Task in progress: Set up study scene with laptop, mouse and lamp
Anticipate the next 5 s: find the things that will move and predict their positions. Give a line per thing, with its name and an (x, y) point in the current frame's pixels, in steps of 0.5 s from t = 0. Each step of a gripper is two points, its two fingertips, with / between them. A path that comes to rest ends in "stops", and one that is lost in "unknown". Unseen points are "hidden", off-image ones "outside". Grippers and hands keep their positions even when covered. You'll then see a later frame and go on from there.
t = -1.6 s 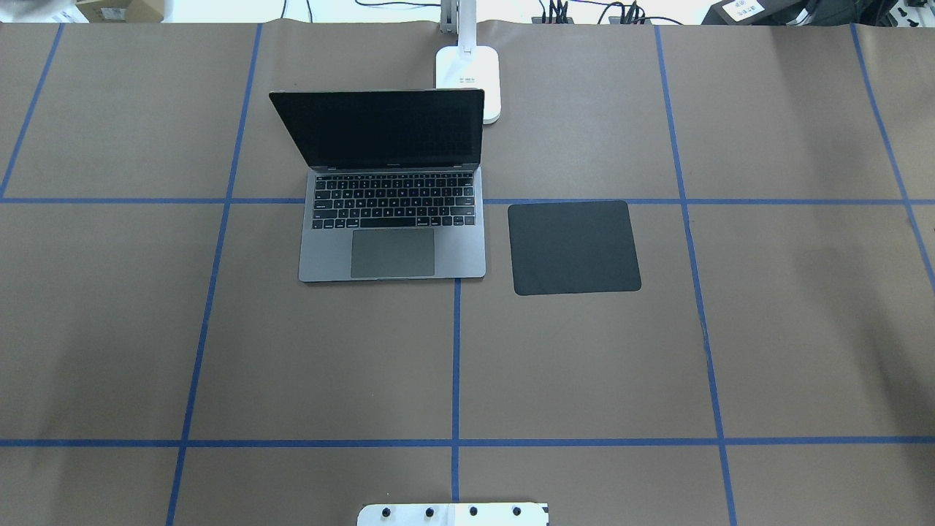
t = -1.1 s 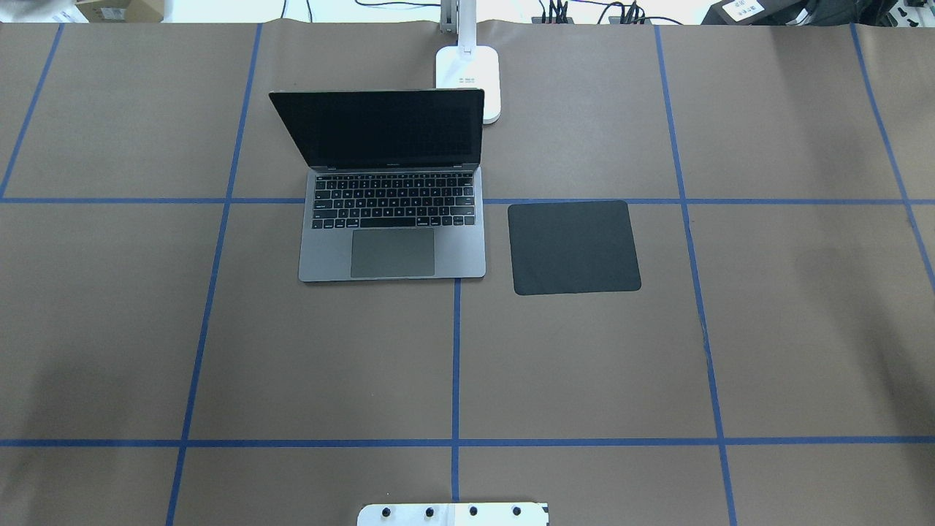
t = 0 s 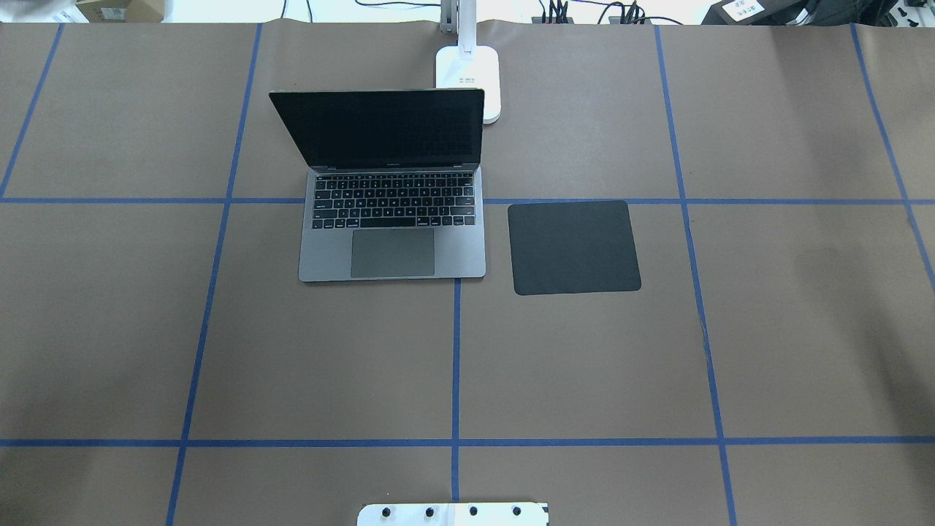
white computer mouse: hidden hidden hidden hidden hidden hidden hidden (254, 376) (334, 334) (448, 278) (528, 242)
robot's left gripper: outside outside outside outside outside outside (57, 492)/(93, 488) (186, 413)/(223, 407) (316, 340)/(358, 334) (422, 284)/(463, 278) (518, 243)/(555, 239)

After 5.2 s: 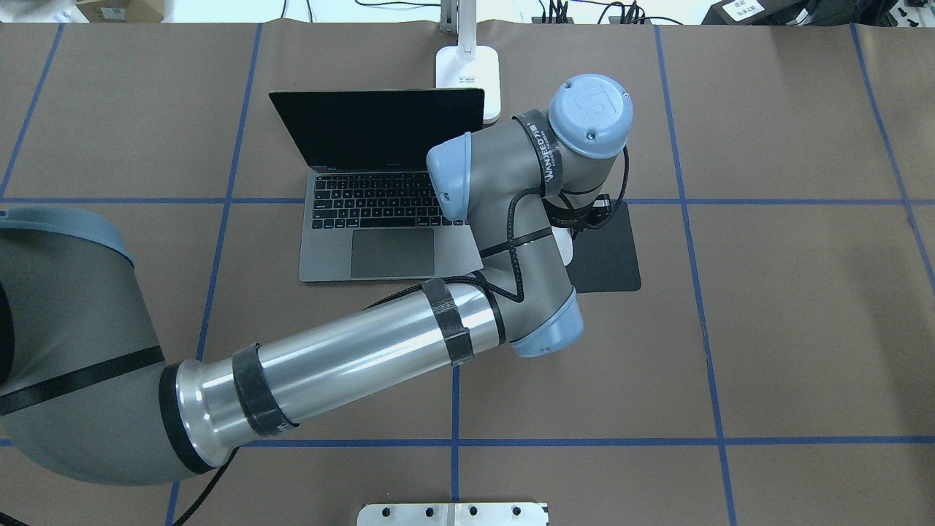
robot's left gripper: (531, 237)/(567, 233) (544, 230)/(579, 227) (539, 228)/(582, 225) (540, 234)/(594, 231) (511, 243)/(568, 241) (351, 223)/(410, 233) (137, 169)/(194, 190) outside outside outside outside

